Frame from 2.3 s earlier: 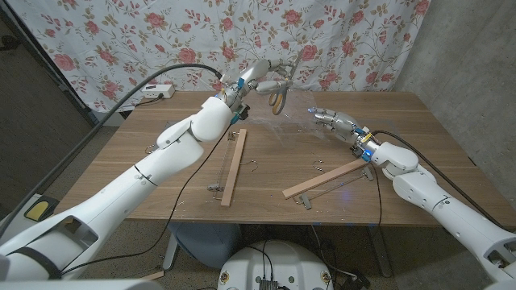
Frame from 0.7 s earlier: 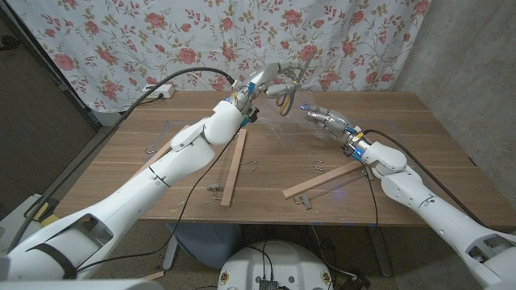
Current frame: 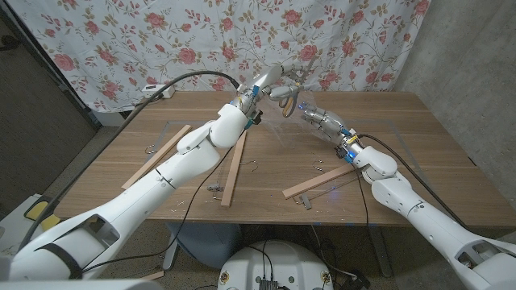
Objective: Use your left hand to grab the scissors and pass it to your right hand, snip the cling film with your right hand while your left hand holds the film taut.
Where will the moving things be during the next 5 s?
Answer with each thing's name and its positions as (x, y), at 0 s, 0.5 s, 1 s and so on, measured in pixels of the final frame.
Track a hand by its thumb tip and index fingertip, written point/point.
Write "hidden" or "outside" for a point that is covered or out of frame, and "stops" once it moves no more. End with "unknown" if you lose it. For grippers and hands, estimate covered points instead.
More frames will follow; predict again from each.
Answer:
scissors with grey and orange handles: (297, 92) (299, 92) (301, 93) (304, 95) (305, 95) (307, 95) (308, 96) (308, 97) stops
left robot hand: (302, 88)/(305, 69) (305, 89)/(307, 71) (307, 90)/(310, 72) (308, 91)/(312, 74) (309, 92)/(314, 75) (311, 93)/(316, 76) (312, 95)/(318, 78) (313, 95)/(319, 79) stops
right robot hand: (306, 112)/(298, 106) (303, 112)/(296, 105) (301, 112)/(293, 105) (301, 112)/(292, 106) (301, 113)/(292, 106) (301, 114)/(292, 107) (301, 114)/(292, 107) (300, 114)/(291, 108) (300, 114)/(290, 109) stops

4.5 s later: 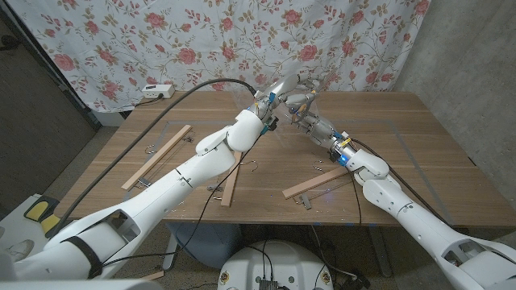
left robot hand: (314, 97)/(319, 81) (315, 97)/(319, 82) (315, 98)/(320, 83) (315, 99)/(320, 85) (316, 100)/(320, 86) (316, 100)/(320, 87) (317, 101)/(319, 88) stops

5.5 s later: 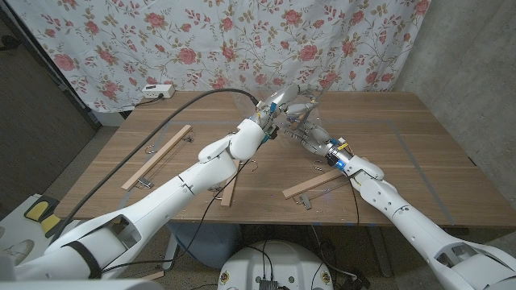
scissors with grey and orange handles: (308, 110) (308, 111) (308, 112) (307, 112) (306, 112) (306, 111) (307, 110) (311, 105) (314, 101) (316, 98) (315, 96)
left robot hand: (316, 105)/(317, 92) (315, 105)/(315, 92) (315, 106)/(315, 93) (314, 105)/(313, 93) (313, 105)/(311, 92) (312, 105)/(310, 91) (311, 106)/(307, 88) (304, 102)/(298, 85) (298, 97)/(288, 82) (289, 96)/(279, 81) (277, 99)/(271, 85)
right robot hand: (300, 121)/(289, 120) (300, 121)/(291, 121) (300, 122)/(292, 121) (300, 122)/(294, 121) (300, 122)/(296, 119) (301, 122)/(297, 118) (303, 122)/(298, 117) (308, 120)/(302, 115) (312, 119)/(305, 114) (315, 118)/(307, 112) (316, 116)/(306, 110)

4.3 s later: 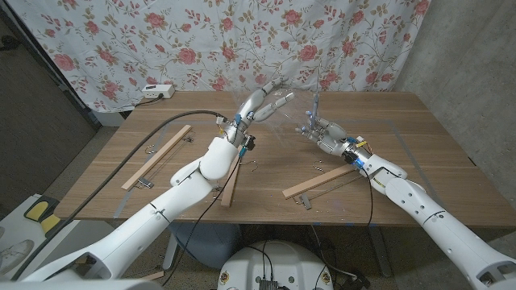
left robot hand: (293, 95)/(282, 80) (282, 98)/(274, 84) (273, 102)/(268, 89) (270, 107)/(264, 96) (268, 111)/(262, 100) (266, 114)/(260, 104) (267, 116)/(260, 106) (268, 118)/(262, 107) stops
right robot hand: (315, 118)/(307, 113) (316, 117)/(307, 111) (315, 116)/(305, 110) (315, 116)/(304, 110) (316, 115)/(303, 110) (317, 114)/(302, 110) (320, 114)/(301, 113) (324, 103)/(302, 115) (327, 110)/(306, 116) (324, 114)/(305, 117) (321, 117)/(303, 117)

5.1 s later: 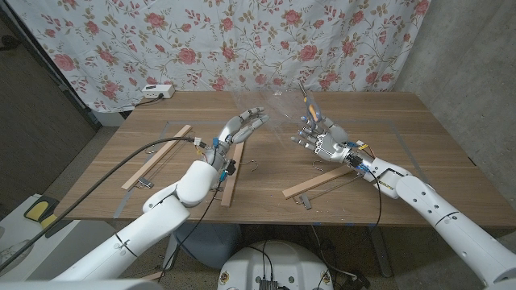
scissors with grey and orange handles: (310, 106) (311, 106) (311, 106) (305, 108) (298, 110) (296, 111) (295, 115) (294, 119) (294, 121) (290, 123) (287, 125)
left robot hand: (268, 117)/(264, 109) (270, 111)/(270, 101) (274, 105)/(275, 95) (277, 103)/(278, 93) (282, 102)/(283, 93) (286, 101)/(282, 94) (287, 101)/(281, 94) (286, 101)/(281, 94) (285, 104)/(281, 96) stops
right robot hand: (320, 118)/(302, 118) (321, 118)/(303, 118) (322, 118)/(303, 118) (318, 121)/(298, 122) (314, 124)/(293, 125) (311, 126)/(291, 126) (309, 130)/(289, 130) (306, 135)/(289, 133) (306, 137)/(288, 136) (303, 137)/(285, 138) (299, 138)/(280, 143)

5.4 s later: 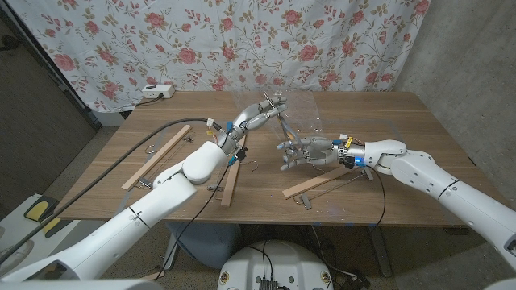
scissors with grey and orange handles: (286, 127) (287, 130) (292, 126) (302, 120) (306, 119) (310, 118) stops
left robot hand: (285, 107)/(281, 98) (284, 108)/(280, 100) (283, 111)/(277, 103) (279, 113)/(276, 105) (275, 113)/(273, 105) (272, 113)/(270, 105) (265, 112)/(263, 103) (257, 111)/(253, 101) (251, 110)/(245, 99) stops
right robot hand: (298, 141)/(277, 147) (299, 140)/(275, 150) (302, 131)/(277, 148) (307, 118)/(284, 139) (311, 118)/(288, 139) (314, 118)/(292, 139) (317, 117)/(295, 139) (319, 116)/(297, 140) (319, 115)/(297, 141) (317, 116)/(295, 143) (315, 117)/(294, 144)

